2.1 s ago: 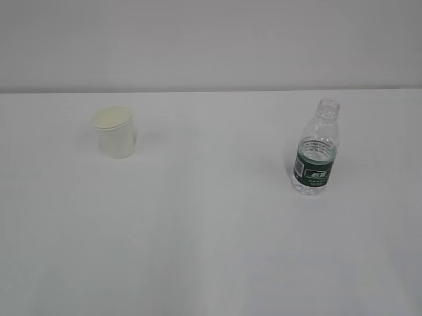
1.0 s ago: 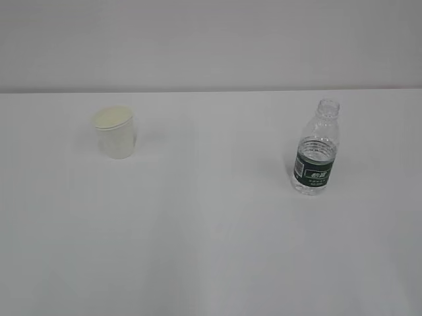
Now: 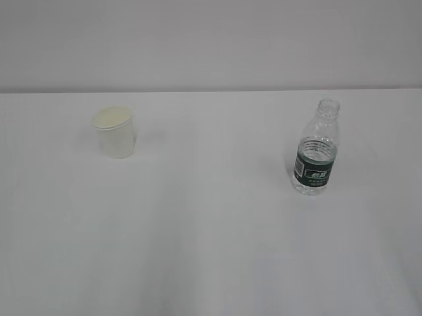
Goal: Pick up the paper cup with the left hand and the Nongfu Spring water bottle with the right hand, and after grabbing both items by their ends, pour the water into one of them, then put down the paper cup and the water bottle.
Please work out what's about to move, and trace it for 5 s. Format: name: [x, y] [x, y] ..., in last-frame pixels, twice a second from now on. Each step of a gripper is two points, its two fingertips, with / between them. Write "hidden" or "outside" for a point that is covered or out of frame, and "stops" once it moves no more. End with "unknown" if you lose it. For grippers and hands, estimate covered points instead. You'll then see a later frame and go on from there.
robot's left gripper: outside outside outside outside outside/[31, 67] [10, 86]/[46, 87] [24, 112]/[59, 114] [25, 129]/[59, 133] [35, 143]/[67, 147] stops
robot's right gripper: outside outside outside outside outside outside [393, 149]/outside [350, 195]/[379, 194] [337, 171]/[368, 169] [316, 183]/[352, 176] [304, 180]/[338, 173]

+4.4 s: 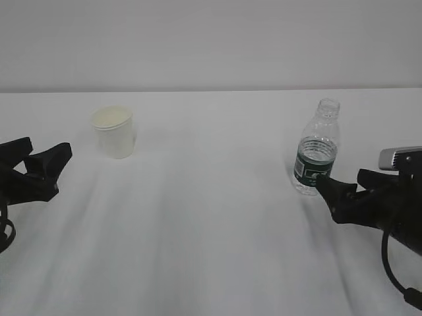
clear water bottle with green label: [316, 149] [317, 149] [317, 149] [318, 149] [318, 149] [319, 148] [319, 148] [320, 148] [319, 148] [325, 148] [336, 151]
robot's left gripper: [35, 143]/[67, 147] [35, 143]/[67, 148] [35, 144]/[67, 148] [35, 144]/[67, 148] [35, 144]/[67, 148] [36, 144]/[67, 148] [36, 144]/[67, 148] [36, 144]/[67, 148] [36, 144]/[67, 148] [38, 148]/[68, 152] [59, 153]/[87, 158]
robot's right gripper: [318, 182]/[354, 177] [308, 181]/[342, 173] [300, 177]/[333, 170] [297, 162]/[330, 154] [293, 163]/[324, 155] [292, 158]/[323, 151] [294, 158]/[319, 152] [295, 158]/[316, 153] [295, 158]/[315, 153] [298, 159]/[318, 153] [310, 164]/[331, 157]

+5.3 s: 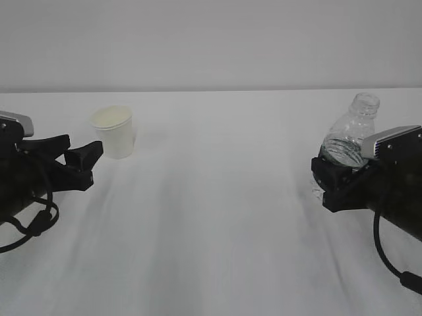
robot's left gripper: [72, 141]/[99, 146] [78, 140]/[100, 144] [75, 136]/[111, 142] [91, 148]/[125, 153] [100, 146]/[132, 151] [105, 142]/[137, 146] [107, 136]/[138, 139] [110, 132]/[141, 136] [112, 129]/[143, 132] [114, 129]/[140, 132] [117, 129]/[136, 131]

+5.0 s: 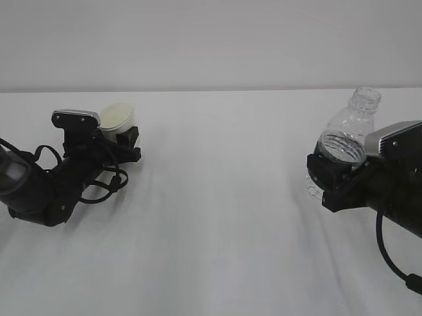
white paper cup: [119, 128] [135, 132] [150, 136] [180, 168] [220, 182] [236, 182] [246, 177] [256, 182] [266, 187] [274, 189] [280, 187]
clear water bottle with green label: [341, 147] [342, 146] [343, 146] [344, 143] [352, 128] [374, 125] [389, 127] [392, 126] [396, 125] [398, 124] [400, 123]
robot's left gripper: [117, 129]/[136, 131] [117, 131]/[137, 134] [153, 134]/[169, 142] [186, 164]/[198, 176] [228, 180]/[239, 197] [246, 170]/[258, 187] [259, 178]/[270, 198] [277, 181]/[288, 203] [274, 185]/[285, 208] [274, 186]/[285, 208] [284, 189]/[295, 212]
robot's right gripper: [311, 159]/[333, 151] [311, 159]/[333, 151] [312, 159]/[334, 150] [312, 159]/[333, 150] [322, 140]/[345, 130] [340, 142]/[365, 132] [357, 148]/[384, 138] [363, 161]/[389, 149] [368, 165]/[394, 151] [372, 154]/[397, 136] [381, 140]/[404, 118]

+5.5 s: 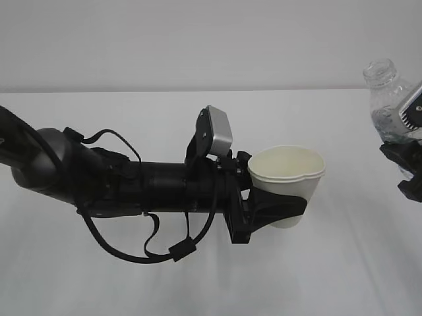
white paper cup: [286, 186] [289, 186] [294, 187] [302, 189] [309, 194] [311, 196] [312, 197] [313, 197] [313, 197] [316, 200] [320, 203]
clear water bottle with green label: [401, 123] [399, 123] [397, 124] [397, 127] [397, 130] [397, 134] [397, 138] stops
robot's left gripper: [292, 181]/[303, 203] [291, 184]/[302, 207] [305, 186]/[317, 211] [307, 184]/[319, 209] [313, 189]/[326, 215] [317, 192]/[329, 218] [317, 192]/[329, 218] [317, 192]/[329, 218] [316, 192]/[329, 218] [322, 197]/[335, 223] [324, 199]/[337, 226]
robot's right gripper: [388, 149]/[409, 126] [387, 149]/[407, 123] [382, 145]/[400, 119] [381, 147]/[396, 118] [380, 148]/[393, 118] [388, 153]/[397, 122] [392, 155]/[397, 123] [392, 155]/[396, 124] [393, 156]/[395, 124] [394, 150]/[395, 118] [395, 151]/[394, 119]

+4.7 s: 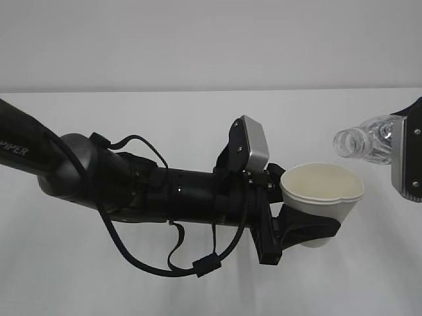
robot's right gripper: [394, 150]/[394, 119] [395, 151]/[394, 119] [402, 150]/[399, 119] [400, 150]/[397, 119] [400, 142]/[398, 110] stops

